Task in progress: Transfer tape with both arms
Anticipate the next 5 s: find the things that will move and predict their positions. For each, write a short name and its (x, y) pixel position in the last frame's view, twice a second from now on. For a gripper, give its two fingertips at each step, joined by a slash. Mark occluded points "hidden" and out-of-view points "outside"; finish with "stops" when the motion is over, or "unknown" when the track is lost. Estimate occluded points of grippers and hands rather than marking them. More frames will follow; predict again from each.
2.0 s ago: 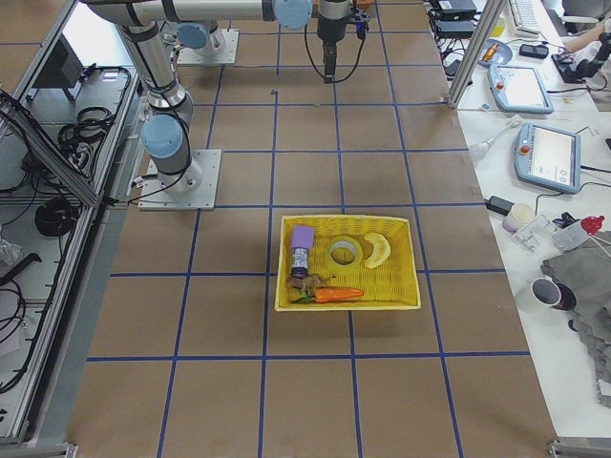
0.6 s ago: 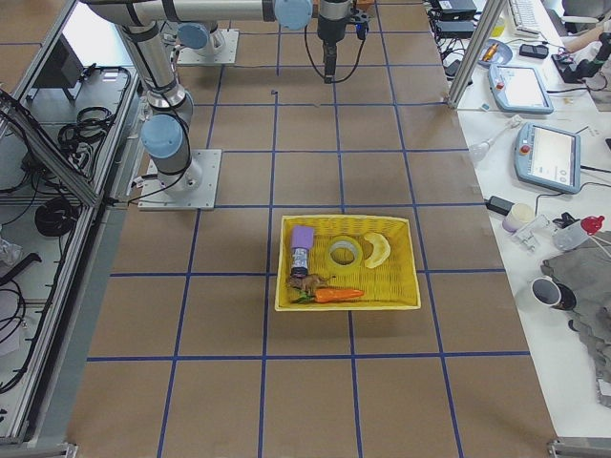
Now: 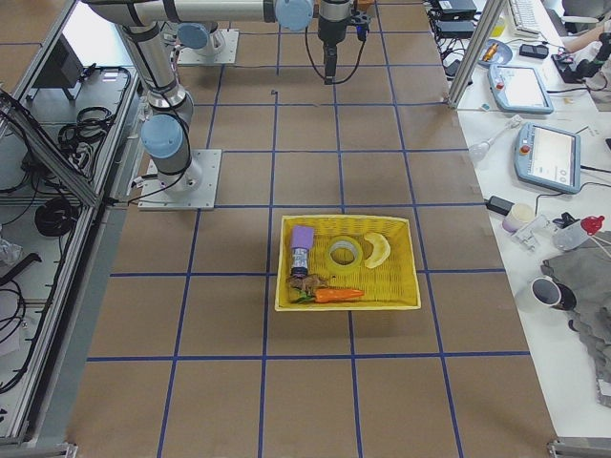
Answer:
yellow tape roll: (344, 255) (344, 255) (344, 255) (344, 255) (344, 255) (344, 255) (345, 255) (348, 252) (349, 237) (350, 215) (347, 144)
right gripper: (328, 84)/(329, 75) (329, 83)/(329, 75) (335, 93)/(335, 84) (342, 104)/(342, 95) (359, 163)/(363, 156) (364, 224)/(369, 218) (362, 270)/(368, 264) (358, 280)/(362, 275) (356, 265)/(360, 261) (354, 241)/(357, 238) (349, 163)/(351, 159)

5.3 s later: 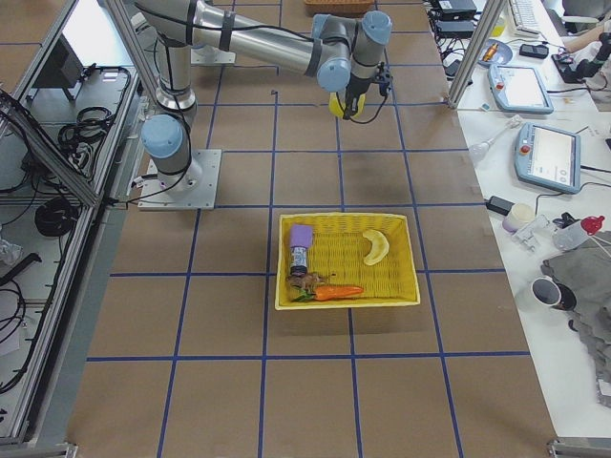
yellow tape roll: (345, 103) (328, 101) (311, 99) (306, 100) (305, 101) (305, 101) (314, 93) (322, 80) (323, 38) (325, 3) hidden
right gripper: (347, 118)/(347, 114) (329, 114)/(330, 110) (311, 110)/(312, 105) (305, 111)/(306, 102) (315, 109)/(316, 98) (333, 104)/(333, 95) (337, 100)/(337, 92) (340, 96)/(340, 88) (343, 90)/(343, 82) (345, 85)/(345, 76) (337, 86)/(337, 77)
left gripper: outside outside outside (307, 35)/(323, 37) (304, 49)/(320, 52) (299, 72)/(315, 77) (307, 78)/(318, 80) (317, 81)/(322, 79) outside outside outside

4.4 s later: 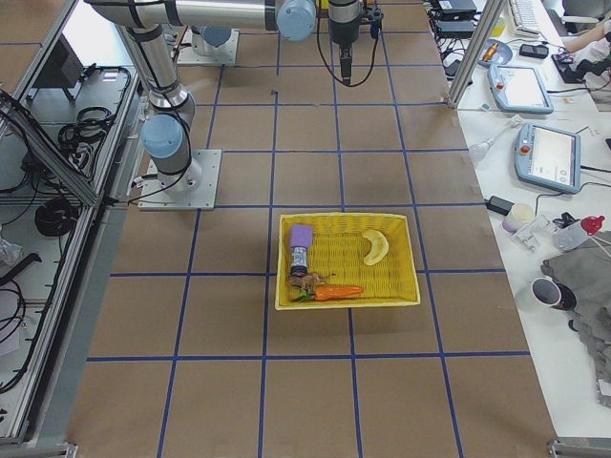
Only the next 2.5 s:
right gripper: (346, 85)/(346, 76) (338, 86)/(338, 77) (336, 85)/(336, 76) (335, 84)/(335, 75) (332, 86)/(332, 77) (325, 88)/(326, 80)

